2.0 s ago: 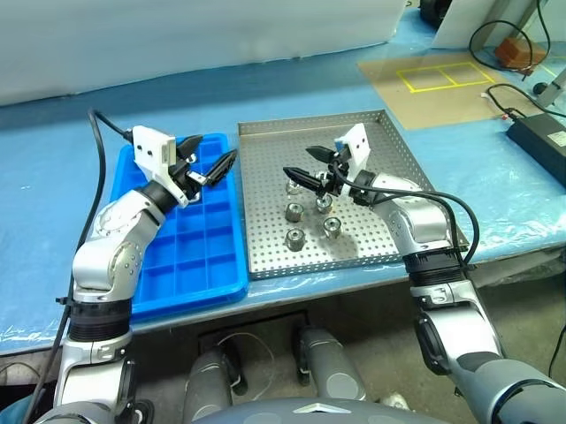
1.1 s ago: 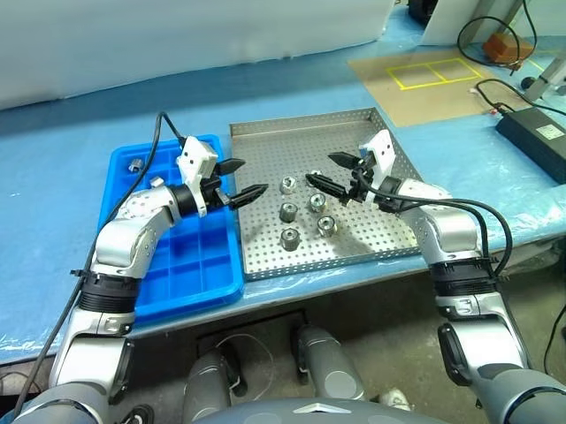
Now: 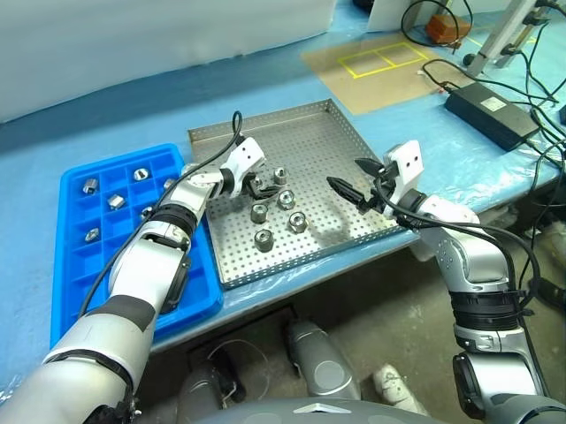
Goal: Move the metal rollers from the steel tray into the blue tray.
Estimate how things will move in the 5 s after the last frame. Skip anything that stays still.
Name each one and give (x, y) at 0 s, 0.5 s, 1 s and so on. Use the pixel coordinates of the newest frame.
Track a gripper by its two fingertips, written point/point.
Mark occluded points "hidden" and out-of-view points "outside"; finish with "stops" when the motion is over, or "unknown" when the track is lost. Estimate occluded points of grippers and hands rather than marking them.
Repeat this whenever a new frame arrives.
metal roller: (254, 185) (252, 185) (244, 179) (214, 153) (174, 165) (134, 211) (137, 220) (158, 234) (164, 241) hidden (97, 286)
metal roller: (258, 213) (258, 213) (257, 214) (252, 214) (267, 215) (310, 215) (329, 216) (324, 216) (317, 215) (304, 213) (274, 213)
metal roller: (264, 240) (264, 240) (263, 240) (258, 242) (271, 241) (310, 242) (327, 243) (323, 243) (316, 242) (305, 241) (277, 240)
metal roller: (280, 176) (280, 176) (278, 176) (272, 176) (271, 176) hidden hidden hidden hidden (328, 181) (298, 178)
metal roller: (287, 200) (286, 200) (285, 200) (279, 200) (278, 200) hidden hidden (356, 213) (348, 211) (335, 207) (302, 202)
metal roller: (297, 222) (297, 222) (296, 222) (291, 222) (306, 225) (347, 234) (365, 239) (362, 238) (355, 235) (342, 231) (312, 225)
left gripper: (268, 170)/(282, 187) (261, 175)/(271, 192) (252, 174)/(260, 188) (223, 146)/(231, 159) (176, 155)/(192, 167) (129, 203)/(153, 207) (128, 213)/(155, 216) (145, 222)/(178, 229) (175, 214)/(214, 227) (249, 190)/(270, 215) (277, 189)/(287, 218)
right gripper: (355, 160)/(326, 178) (352, 158)/(325, 175) (349, 157)/(322, 174) (340, 159)/(314, 175) (301, 147)/(279, 170) (245, 139)/(231, 172) (227, 137)/(216, 174) (237, 139)/(226, 175) (263, 146)/(250, 180) (325, 165)/(308, 195) (353, 182)/(333, 210)

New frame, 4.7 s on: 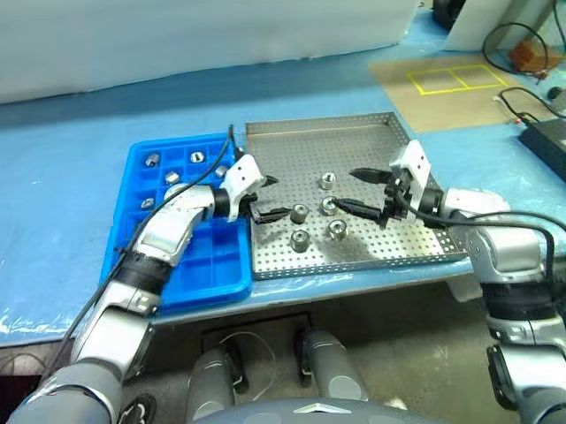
metal roller: hidden (94, 289) (79, 306) hidden hidden hidden hidden hidden hidden hidden hidden
metal roller: (299, 213) (263, 213) (249, 215) (236, 204) (214, 185) (199, 166) (218, 174) (240, 179) (251, 177) (257, 179) (261, 183)
metal roller: (300, 240) (268, 241) (256, 242) (254, 243) (255, 243) (264, 240) (283, 237) stops
metal roller: (328, 181) (285, 177) (271, 178) (268, 178) (269, 178) (282, 177) hidden hidden hidden hidden hidden
metal roller: (329, 206) (291, 201) (277, 201) (274, 201) (275, 201) (287, 201) (308, 201) (318, 202) (318, 202) (315, 202) (313, 201)
metal roller: (337, 230) (302, 223) (288, 223) (286, 223) (287, 223) (298, 222) (318, 223) (327, 224) stops
left gripper: (279, 180)/(293, 210) (276, 193)/(284, 220) (270, 201)/(274, 218) (260, 189)/(266, 207) (246, 166)/(254, 182) (227, 132)/(234, 139) (238, 136)/(242, 138) (258, 145)/(262, 153) (271, 143)/(274, 154) (265, 125)/(269, 134) (248, 131)/(256, 136)
right gripper: (349, 172)/(332, 201) (355, 184)/(333, 212) (356, 179)/(332, 207) (346, 180)/(324, 208) (337, 179)/(317, 207) (294, 158)/(276, 189) (258, 146)/(244, 182) (251, 157)/(244, 202) (249, 163)/(242, 195) (247, 167)/(242, 189) (248, 170)/(245, 192)

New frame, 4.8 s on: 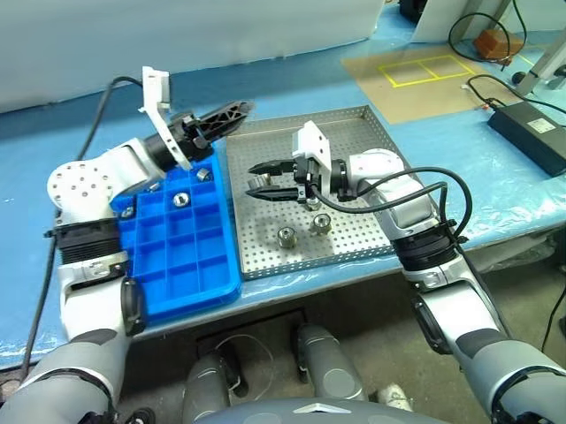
metal roller: (259, 183) (264, 183) (259, 168) (255, 167) (250, 169) (245, 171) (241, 171) (237, 173) (187, 172) (173, 216) (178, 217)
metal roller: (287, 237) (288, 237) (287, 237) (287, 238) (287, 238) (287, 238) (287, 238) (287, 238) (287, 238) (306, 240) (324, 242)
metal roller: hidden hidden hidden hidden hidden hidden hidden (310, 178) (310, 178) hidden (359, 188)
metal roller: (312, 201) (315, 201) (313, 201) (312, 201) (313, 201) (313, 201) (314, 201) (313, 201) (313, 201) (337, 206) (357, 212)
metal roller: (322, 223) (324, 223) (323, 223) (322, 223) (322, 223) (323, 223) (324, 223) (323, 223) (323, 223) (344, 229) (363, 236)
left gripper: (247, 102)/(253, 105) (249, 174)/(260, 183) (256, 157)/(261, 162) (256, 156)/(262, 160) (253, 157)/(259, 161) (250, 158)/(256, 162) (249, 156)/(255, 159) (246, 158)/(252, 161) (195, 158)/(210, 164) (175, 201)/(194, 209) (175, 203)/(196, 210)
right gripper: (248, 170)/(245, 193) (248, 170)/(246, 191) (248, 157)/(242, 178) (245, 156)/(237, 179) (240, 157)/(232, 180) (235, 158)/(227, 182) (235, 144)/(226, 182) (247, 133)/(238, 167) (249, 131)/(240, 164) (246, 154)/(243, 188) (241, 157)/(240, 193)

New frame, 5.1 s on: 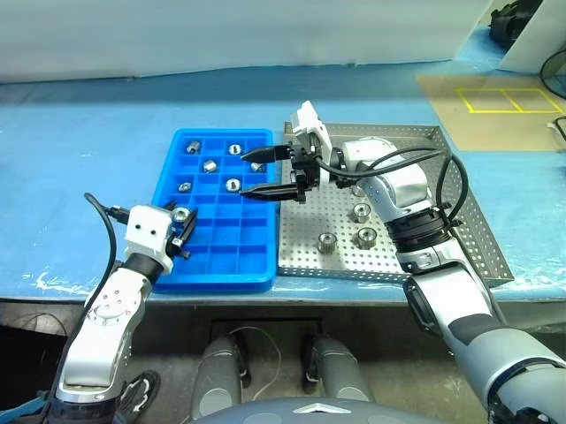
metal roller: hidden hidden hidden hidden hidden (101, 282) (92, 290) (88, 295) (86, 296) hidden (157, 241)
metal roller: (180, 216) (183, 202) (193, 202) (203, 208) hidden (134, 243) (126, 248) (123, 251) (120, 253) hidden (193, 213)
metal roller: (327, 243) (325, 244) (326, 244) (326, 244) (310, 240) (273, 238) (266, 239) (263, 240) (255, 231) (228, 187) (180, 241)
metal roller: (359, 188) (358, 188) (359, 188) (359, 188) (342, 182) (293, 177) (284, 177) (279, 178) (278, 178) (278, 178) hidden
metal roller: (361, 213) (360, 212) (360, 212) (361, 213) (342, 208) (298, 201) (289, 200) (285, 201) (283, 201) (283, 201) (328, 207)
metal roller: (366, 238) (365, 238) (366, 238) (366, 238) (349, 231) (307, 223) (300, 223) (296, 223) (294, 223) (294, 223) (336, 230)
left gripper: (176, 201)/(197, 208) (179, 188)/(197, 195) (189, 178)/(212, 187) (196, 164)/(230, 180) (290, 186)/(304, 218) (294, 217)/(297, 249) (287, 225)/(288, 256) (279, 231)/(279, 261) (272, 223)/(274, 243) (243, 170)/(253, 190) (188, 219)/(207, 234)
right gripper: (241, 157)/(239, 193) (249, 155)/(246, 190) (254, 154)/(249, 188) (259, 153)/(254, 185) (314, 156)/(301, 183) (342, 154)/(321, 180) (338, 169)/(319, 196) (331, 184)/(316, 214) (322, 199)/(311, 232) (296, 180)/(288, 215) (272, 191)/(277, 228)

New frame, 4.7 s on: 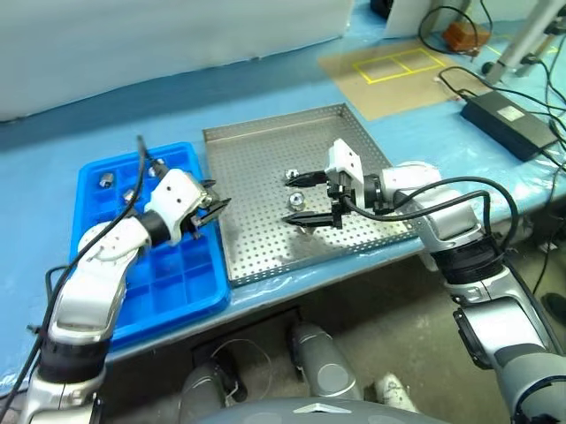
metal roller: hidden (157, 241) (169, 234) (169, 234) hidden hidden hidden hidden hidden hidden hidden
metal roller: hidden (193, 213) (205, 208) (204, 208) hidden hidden hidden hidden hidden hidden hidden
metal roller: (205, 201) (163, 268) (176, 258) (193, 259) (193, 265) (182, 269) (171, 273) (161, 276) (157, 279) stops
metal roller: (292, 177) hidden hidden hidden hidden hidden hidden (328, 179) (322, 175) (320, 175) (305, 170)
metal roller: (296, 201) (348, 210) (361, 214) (361, 214) hidden hidden hidden (328, 203) (322, 207) (319, 207) (315, 197)
metal roller: (306, 224) (356, 234) (367, 238) (367, 238) (365, 238) (355, 235) (344, 231) (334, 227) (331, 225) (328, 221) (321, 208)
left gripper: (216, 181)/(231, 199) (170, 245)/(192, 258) (174, 242)/(197, 248) (171, 226)/(210, 246) (229, 172)/(257, 206) (233, 174)/(260, 206) (237, 175)/(262, 207) stops
right gripper: (284, 184)/(281, 219) (264, 196)/(274, 234) (260, 199)/(273, 237) (263, 197)/(275, 235) (302, 194)/(304, 227) (310, 186)/(306, 209) (318, 179)/(308, 192) (324, 171)/(311, 178) (321, 170)/(310, 184) (318, 170)/(306, 183) (302, 162)/(292, 173)

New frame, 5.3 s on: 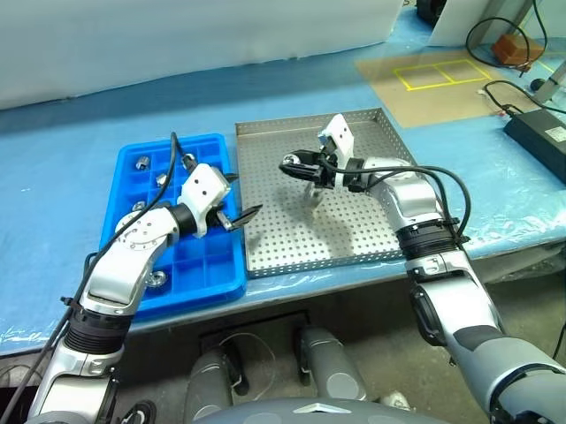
metal roller: hidden hidden (138, 249) (160, 237) (161, 236) (161, 236) hidden hidden hidden hidden hidden
metal roller: hidden hidden (175, 217) (195, 209) (196, 208) (196, 208) hidden hidden hidden hidden hidden
metal roller: (156, 280) (158, 278) (167, 272) (183, 260) (185, 260) (185, 260) (174, 267) (163, 275) (155, 280) stops
metal roller: (290, 163) (272, 182) (246, 196) (221, 198) (240, 196) (249, 211) (237, 213) (225, 215) (216, 216) stops
metal roller: (311, 190) (286, 200) (288, 203) hidden (317, 204) (317, 204) (305, 202) (292, 200) (283, 200) (281, 199) (278, 199)
metal roller: (316, 198) (294, 210) (295, 212) hidden (322, 213) (323, 212) (311, 211) (300, 211) (292, 210) (291, 209) (288, 205)
left gripper: (239, 176)/(263, 205) (212, 176)/(238, 204) (169, 188)/(200, 213) (123, 193)/(165, 213) (138, 190)/(178, 212) (154, 187)/(193, 208) (174, 187)/(208, 209) (194, 187)/(224, 211) (204, 188)/(232, 213) stops
right gripper: (288, 154)/(279, 166) (268, 172)/(261, 189) (241, 186)/(236, 204) (217, 187)/(212, 207) (235, 183)/(232, 205) (242, 176)/(237, 205) (270, 187)/(261, 214) (297, 199)/(285, 223) (305, 203)/(291, 225) (297, 203)/(283, 221) (292, 200)/(284, 213)

